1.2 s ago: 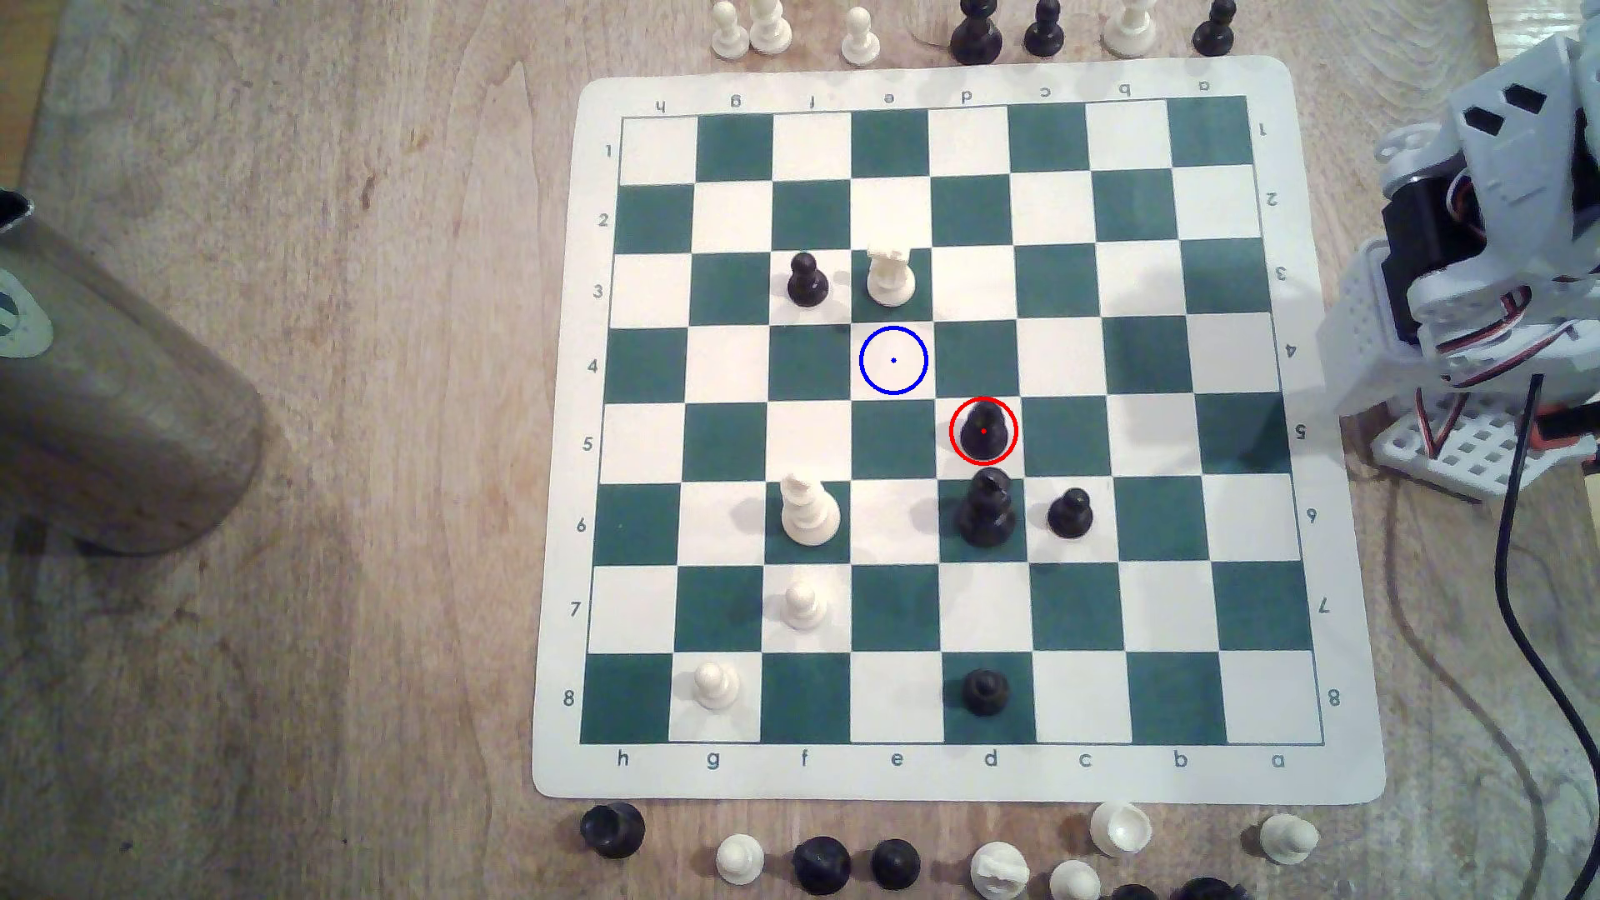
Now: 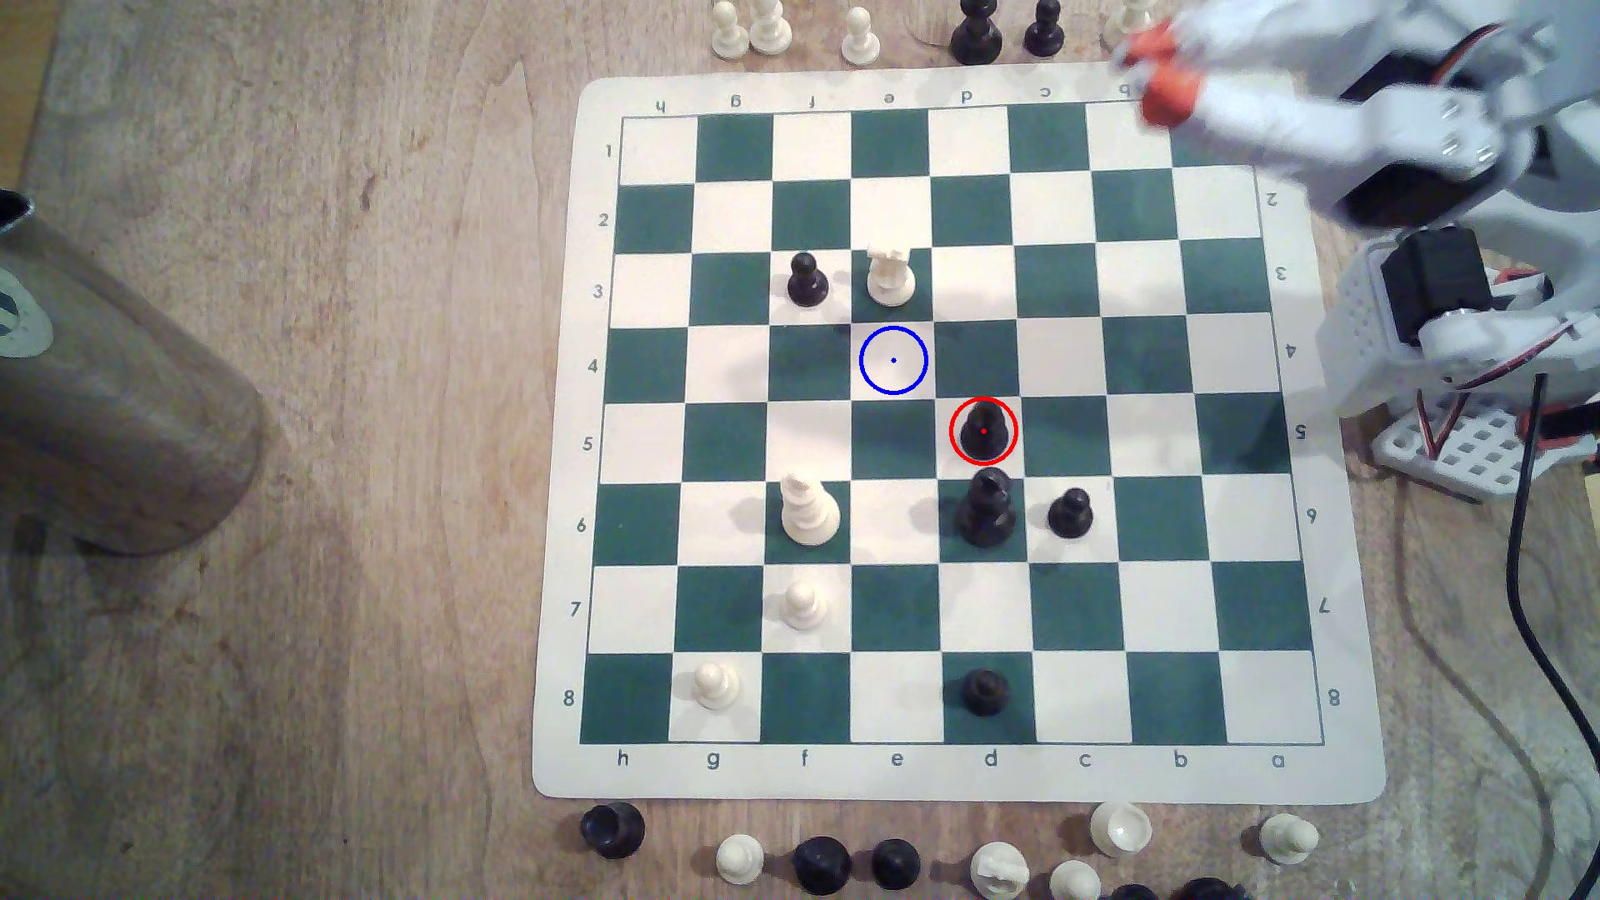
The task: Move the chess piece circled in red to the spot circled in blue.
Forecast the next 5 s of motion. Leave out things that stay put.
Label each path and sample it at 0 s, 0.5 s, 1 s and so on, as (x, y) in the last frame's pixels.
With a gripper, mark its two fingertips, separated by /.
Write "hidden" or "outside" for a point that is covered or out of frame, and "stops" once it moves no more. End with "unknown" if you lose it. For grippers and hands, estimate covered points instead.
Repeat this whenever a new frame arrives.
black chess piece: (985, 430) (985, 430) (985, 430) (985, 430) (985, 430) (985, 430) (979, 424) (950, 397) (911, 367) (888, 360) (895, 357)
gripper: (1125, 129)/(1125, 128) (1063, 348)/(1062, 346) (1050, 410)/(1043, 366) (1002, 420)/(1001, 379) (983, 438)/(984, 406) (972, 452)/(973, 423) (977, 458)/(978, 443) (952, 419)/(952, 403) (899, 384)/(901, 369) (879, 380)/(881, 366) (880, 381)/(883, 356)

